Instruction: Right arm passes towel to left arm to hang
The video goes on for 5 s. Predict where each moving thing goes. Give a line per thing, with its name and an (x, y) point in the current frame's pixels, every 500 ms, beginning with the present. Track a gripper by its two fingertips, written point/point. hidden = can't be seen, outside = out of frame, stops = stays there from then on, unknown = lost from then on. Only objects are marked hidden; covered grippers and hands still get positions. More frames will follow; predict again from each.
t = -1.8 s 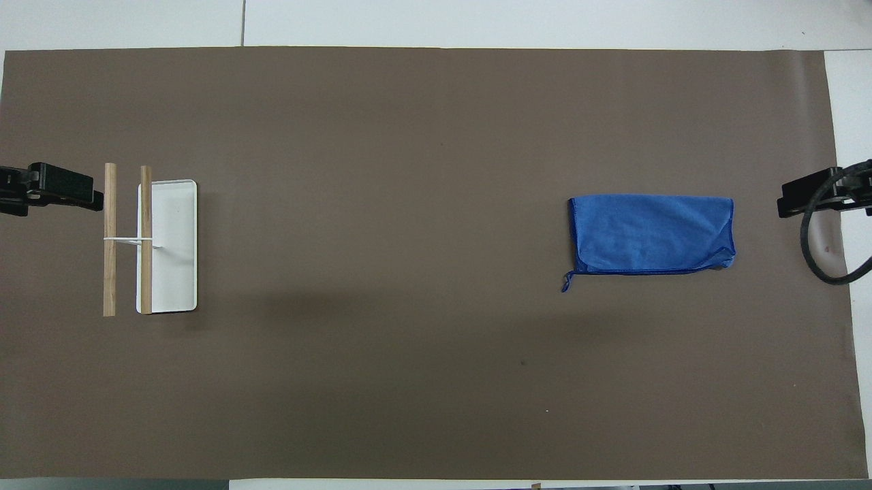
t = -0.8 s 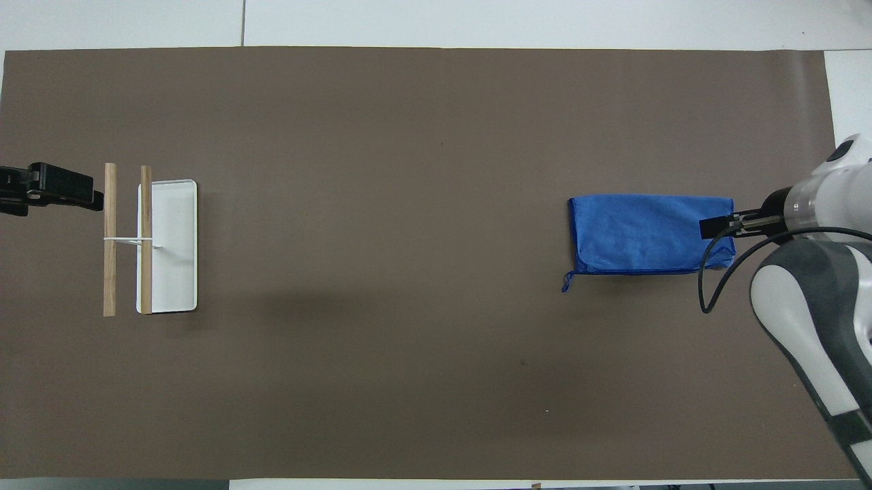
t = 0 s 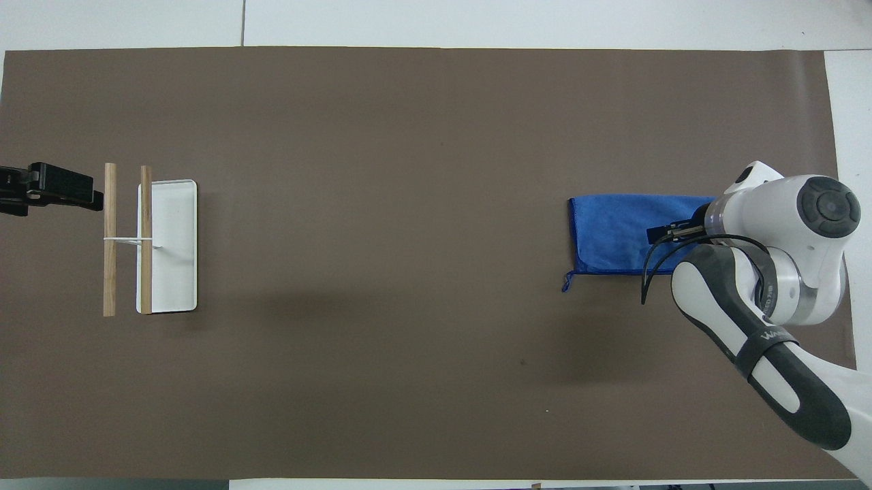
blue towel: (651, 234) (650, 235) (646, 234) (628, 208) (563, 173) (454, 154) (348, 159) (305, 166) (291, 166) stops
robot's left gripper: (94, 201)/(23, 208) (94, 201)/(23, 208) (94, 201)/(23, 208) (94, 201)/(23, 208) (94, 201)/(23, 208) (94, 201)/(23, 208) (94, 201)/(23, 208) (102, 203)/(31, 209) (136, 191)/(72, 219) (235, 161)/(214, 226) (241, 146)/(252, 212)
robot's right gripper: (699, 227)/(652, 235) (684, 233)/(655, 240) (668, 236)/(666, 236) (643, 203)/(640, 203) (567, 163)/(565, 161) (462, 125)/(460, 122) (366, 122)/(365, 118) (313, 136)/(313, 132) stops

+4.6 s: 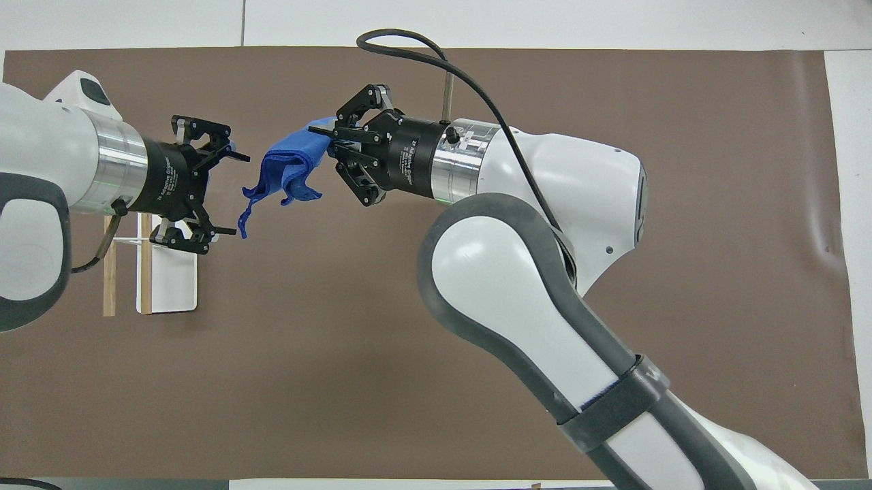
blue towel: (290, 166) (290, 166) (290, 166) (291, 164) (287, 182) (281, 194) (260, 206) (196, 251) (137, 257) (119, 253) (117, 247)
robot's left gripper: (241, 158)/(229, 225) (240, 143)/(253, 209) (256, 151)/(270, 205) (263, 173)/(264, 175) (261, 171)/(261, 173) (245, 163)/(245, 166) (218, 193)/(218, 195) (136, 234)/(135, 236) (60, 240)/(58, 242) (18, 223)/(16, 224) (25, 211)/(23, 212)
robot's right gripper: (312, 136)/(312, 132) (312, 136)/(312, 132) (312, 136)/(312, 132) (313, 136)/(313, 133) (323, 135)/(323, 120) (437, 124)/(419, 61) (595, 139)/(548, 113) (717, 157)/(655, 154) (826, 183)/(748, 177) (867, 201)/(785, 195) (864, 207)/(782, 201)

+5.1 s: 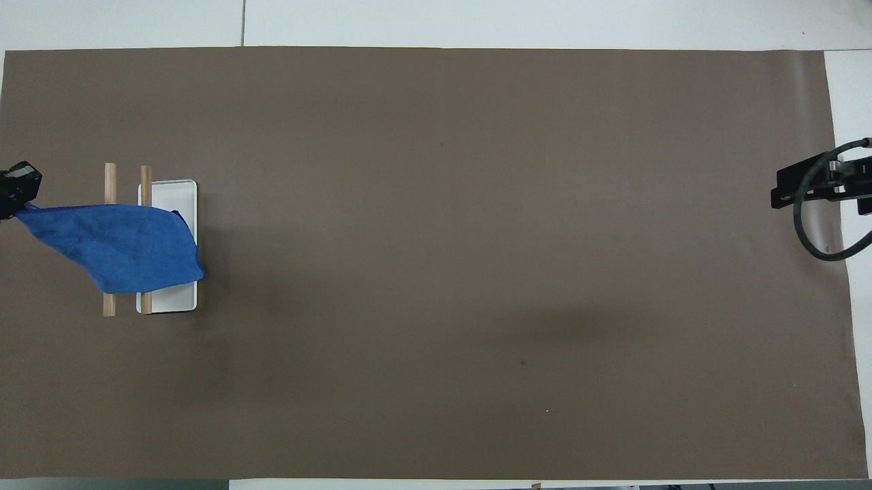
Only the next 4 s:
blue towel: (117, 245) (142, 246) stops
robot's left gripper: (23, 211)/(21, 212) (40, 194)/(6, 220) (74, 166)/(20, 205) (117, 153)/(57, 188) (94, 177)/(24, 202) (51, 209)/outside (47, 214)/outside (47, 215)/outside (38, 217)/outside
robot's right gripper: (860, 205)/(779, 199) (850, 202)/(771, 196) (850, 201)/(770, 195) (851, 200)/(771, 194) (840, 201)/(760, 197) (841, 200)/(760, 197) (841, 200)/(760, 196) (845, 199)/(764, 194) (849, 199)/(768, 194)

